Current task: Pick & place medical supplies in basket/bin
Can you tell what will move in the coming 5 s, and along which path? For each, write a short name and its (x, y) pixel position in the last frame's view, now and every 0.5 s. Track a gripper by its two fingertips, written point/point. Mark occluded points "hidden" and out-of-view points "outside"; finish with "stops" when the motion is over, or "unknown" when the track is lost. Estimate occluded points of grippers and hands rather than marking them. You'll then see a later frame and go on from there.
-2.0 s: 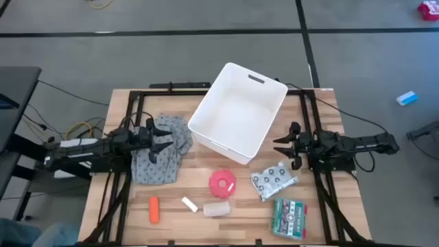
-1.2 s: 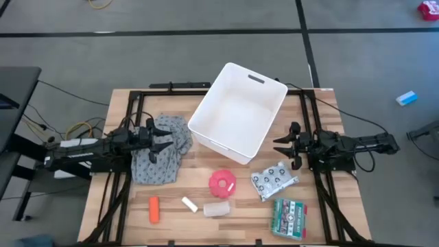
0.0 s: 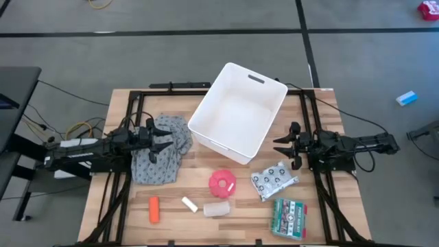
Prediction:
robot's left gripper: (173, 133)/(174, 142) (173, 133)/(174, 142) (173, 133)/(174, 142) (173, 133)/(174, 142) (172, 132)/(173, 141) (171, 130)/(172, 136) (161, 115)/(166, 119) (163, 115)/(164, 121) (172, 116)/(176, 123) (188, 180)/(188, 186) (191, 189)/(190, 195)

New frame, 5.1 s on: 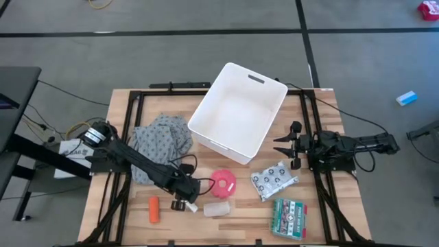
small white gauze roll: (189, 204) hidden hidden hidden (232, 110) hidden (234, 119) stops
robot's left gripper: (191, 187)/(189, 193) (193, 199)/(189, 205) (192, 202)/(189, 207) (214, 172)/(213, 174) (233, 107)/(234, 110) (235, 109)/(236, 116) (239, 109)/(240, 120) (196, 160)/(200, 169) (168, 196)/(174, 203) (151, 212)/(158, 216) (148, 210)/(155, 214)
robot's right gripper: (273, 147)/(273, 141) (273, 148)/(273, 141) (273, 147)/(273, 141) (273, 147)/(273, 141) (273, 147)/(273, 141) (274, 146)/(274, 139) (276, 144)/(276, 137) (286, 136)/(286, 129) (281, 134)/(280, 127) (277, 141)/(276, 135) (277, 145)/(275, 138)

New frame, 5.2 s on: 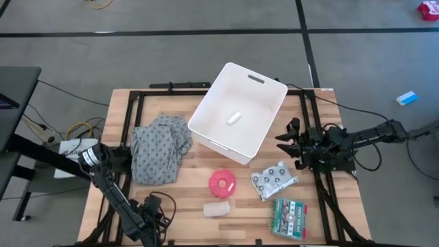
small white gauze roll: (234, 119) (234, 119) (234, 119) (234, 119) (252, 122) (263, 124) stops
orange bandage roll: hidden (182, 199) (225, 122) (224, 115) (221, 120) stops
robot's left gripper: (151, 209)/(157, 212) (179, 200)/(180, 202) (220, 128)/(221, 130) (219, 102)/(224, 109) (219, 96)/(223, 105) (194, 102)/(198, 111) (190, 112)/(194, 123) (188, 121)/(191, 132) (181, 117)/(184, 128) (181, 120)/(185, 131) (182, 122)/(184, 134)
robot's right gripper: (277, 145)/(275, 138) (277, 145)/(275, 138) (275, 147)/(273, 141) (279, 160)/(276, 154) (279, 167)/(276, 161) (289, 148)/(286, 141) (263, 139)/(262, 134) (247, 173)/(245, 164) (228, 209)/(224, 197) (216, 220)/(213, 207) (220, 216)/(218, 204)

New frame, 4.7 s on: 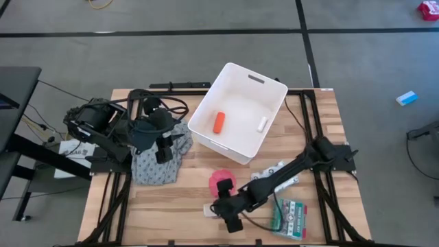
beige bandage roll: (217, 209) (217, 209) (218, 211) (220, 200) hidden hidden hidden hidden (237, 123) stops
robot's right gripper: (219, 216)/(216, 204) (221, 216)/(219, 205) (222, 216)/(221, 210) (223, 203)/(223, 196) (237, 130)/(241, 123) (235, 111)/(239, 106) (238, 124)/(242, 120) (238, 126)/(244, 119) (244, 120)/(251, 113) (243, 156)/(246, 146) (230, 191)/(232, 181)

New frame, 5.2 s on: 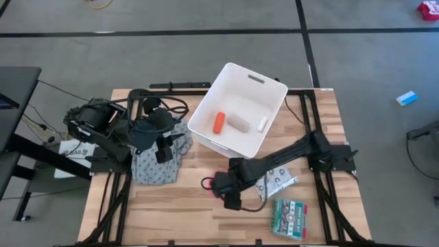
round pink pill organizer: (222, 183) (222, 183) (223, 184) (223, 184) (224, 184) (226, 183) (223, 186) (215, 193) (217, 156) (240, 103) (237, 114)
robot's right gripper: (230, 192)/(231, 182) (224, 197)/(225, 188) (219, 196)/(219, 186) (221, 196)/(221, 186) (223, 199)/(223, 188) (225, 196)/(225, 185) (226, 195)/(226, 186) (214, 209)/(213, 199) (216, 174)/(217, 162) (233, 118)/(237, 109) (228, 123)/(232, 117)

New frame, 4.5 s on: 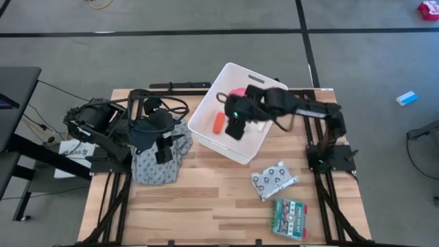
round pink pill organizer: (240, 103) (237, 114) (234, 124) (236, 136) (234, 144) stops
robot's left gripper: (182, 123)/(184, 134) (182, 123)/(184, 134) (182, 123)/(185, 134) (187, 127)/(189, 138) (191, 130)/(193, 141) stops
robot's right gripper: (233, 118)/(237, 109) (228, 123)/(232, 117) (227, 136)/(230, 129) (230, 146)/(234, 138) (229, 144)/(233, 135) (237, 138)/(244, 130) (252, 182)/(257, 170) (280, 211)/(283, 198) (295, 220)/(302, 209) (297, 225)/(304, 218) (303, 225)/(313, 218)

